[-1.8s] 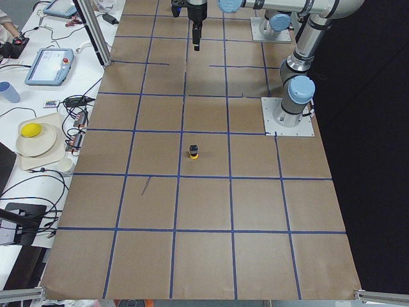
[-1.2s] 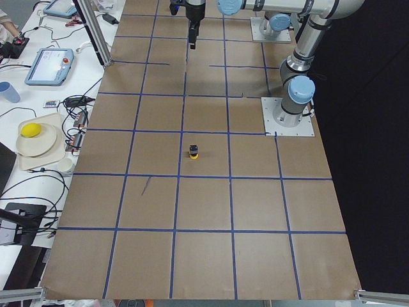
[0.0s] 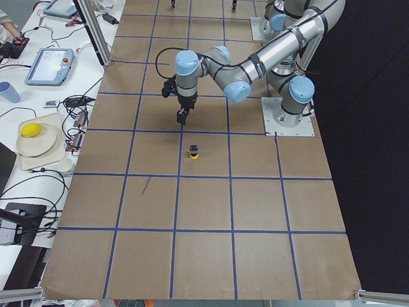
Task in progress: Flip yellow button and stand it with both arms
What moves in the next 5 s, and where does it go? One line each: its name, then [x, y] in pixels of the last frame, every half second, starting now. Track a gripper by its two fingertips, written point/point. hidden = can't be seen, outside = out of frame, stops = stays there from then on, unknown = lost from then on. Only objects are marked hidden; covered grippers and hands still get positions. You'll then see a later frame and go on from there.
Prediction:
yellow and black push button: [194, 152] [194, 152] [194, 152] [194, 152] [194, 152] [194, 150] [194, 147] [195, 130] hidden hidden hidden
robot's left gripper: [184, 122]/[192, 107] [183, 142]/[188, 126] [188, 153]/[188, 136] [193, 158]/[191, 142] [194, 158]/[191, 145] [194, 155]/[192, 147] [194, 150]/[193, 144] [195, 126]/[195, 120] [200, 92]/[200, 86] [203, 47]/[203, 40] [200, 20]/[200, 13]

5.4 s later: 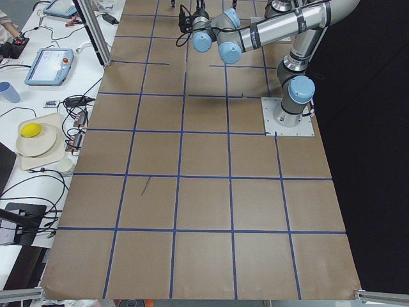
robot's left gripper: [199, 10]/[199, 3] [198, 8]/[198, 1] [198, 7]/outside [198, 6]/outside [198, 7]/outside [197, 10]/outside [197, 15]/outside [198, 31]/[198, 11] [194, 46]/[195, 27] [185, 51]/[189, 35] [186, 51]/[189, 38]
robot's right gripper: outside outside outside/[208, 2] [192, 1]/[207, 3] [196, 3]/[203, 4] [196, 3]/[203, 4] [193, 2]/[200, 3] [194, 4]/[199, 3] outside outside outside

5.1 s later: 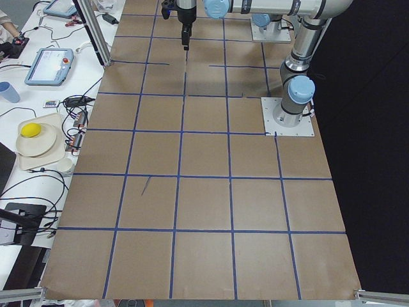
robot's right gripper: outside outside [199, 1]/outside [200, 3]/outside [201, 4]/[200, 0] [203, 3]/outside [205, 4]/outside outside outside outside outside

